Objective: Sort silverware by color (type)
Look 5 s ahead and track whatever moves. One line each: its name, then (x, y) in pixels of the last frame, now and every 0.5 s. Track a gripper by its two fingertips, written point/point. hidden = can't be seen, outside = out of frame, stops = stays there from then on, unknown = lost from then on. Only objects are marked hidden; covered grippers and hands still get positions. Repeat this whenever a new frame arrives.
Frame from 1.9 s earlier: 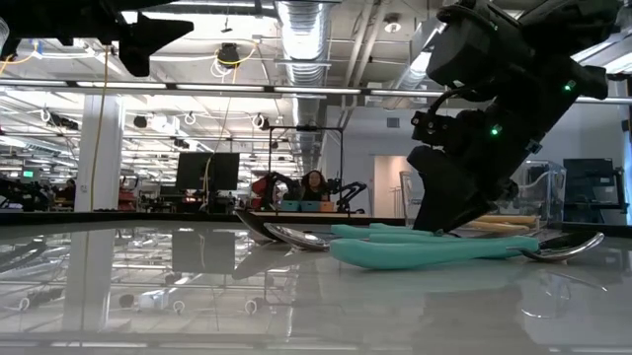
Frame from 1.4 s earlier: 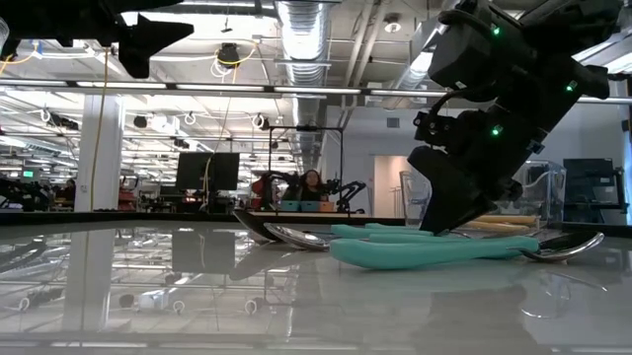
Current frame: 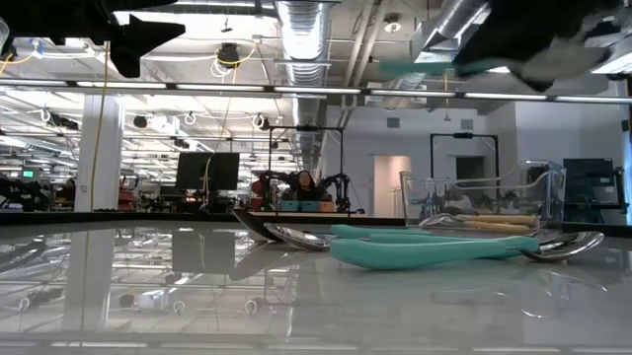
teal-handled spoon: (490, 67) hidden hidden (620, 20) hidden hidden hidden hidden hidden hidden hidden
robot's left gripper: (185, 28)/(179, 1) (185, 32)/(180, 6) (185, 39)/(181, 13) (185, 39)/(181, 13) (185, 44)/(183, 18) (185, 47)/(183, 21) (184, 55)/(185, 32) stops
robot's right gripper: (452, 69)/(454, 78) outside outside outside outside outside outside outside outside outside outside

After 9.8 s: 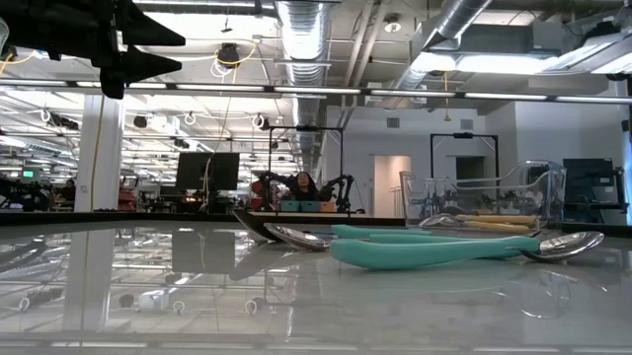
robot's left gripper: (181, 64)/(186, 44) (181, 64)/(186, 44) (181, 64)/(186, 44) (181, 64)/(185, 44) (181, 62)/(186, 41) (181, 62)/(185, 41) (183, 59)/(185, 35) (184, 31)/(183, 4) (181, 33)/(182, 10) (176, 27)/(175, 0) (177, 45)/(176, 19)
robot's right gripper: outside outside outside outside outside (539, 13)/(511, 55) (456, 63)/(438, 85) (449, 58)/(433, 74) (498, 15)/(482, 36) (513, 52)/(500, 70) (494, 52)/(482, 74)

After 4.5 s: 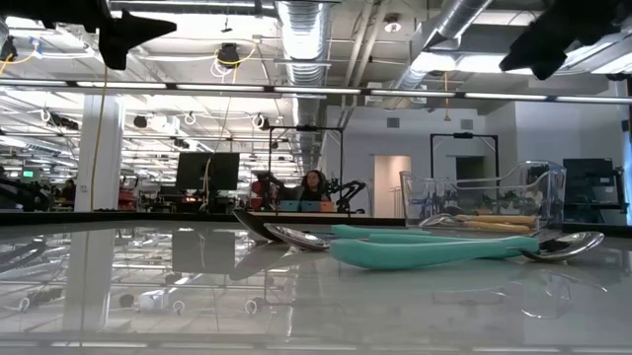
robot's left gripper: (176, 26)/outside (177, 47)/(177, 21) (177, 54)/(178, 27) (177, 54)/(178, 27) (178, 54)/(178, 26) stops
robot's right gripper: (511, 51)/(499, 69) (494, 52)/(481, 74) (476, 71)/(466, 89) (458, 67)/(448, 86) (436, 44)/(425, 71) (400, 95)/(400, 108) (404, 130)/(409, 139) (401, 173)/(410, 176) (409, 180)/(417, 186) (417, 217)/(423, 215) (418, 252)/(426, 240)

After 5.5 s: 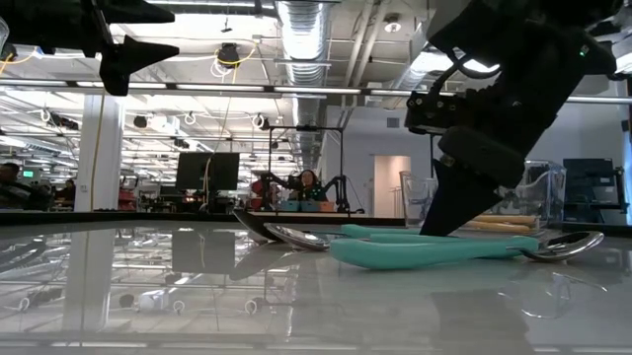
teal-handled utensil: (429, 235) (425, 235) (425, 235) (408, 198) (402, 151) (440, 60) (465, 31) (487, 16) (505, 5) hidden hidden
robot's right gripper: (423, 251)/(431, 241) (428, 248)/(430, 245) (428, 248)/(430, 245) (414, 217)/(416, 216) (389, 163)/(391, 163) (417, 62)/(419, 66) (458, 31)/(460, 36) (466, 33)/(468, 38) outside/(508, 2) outside outside

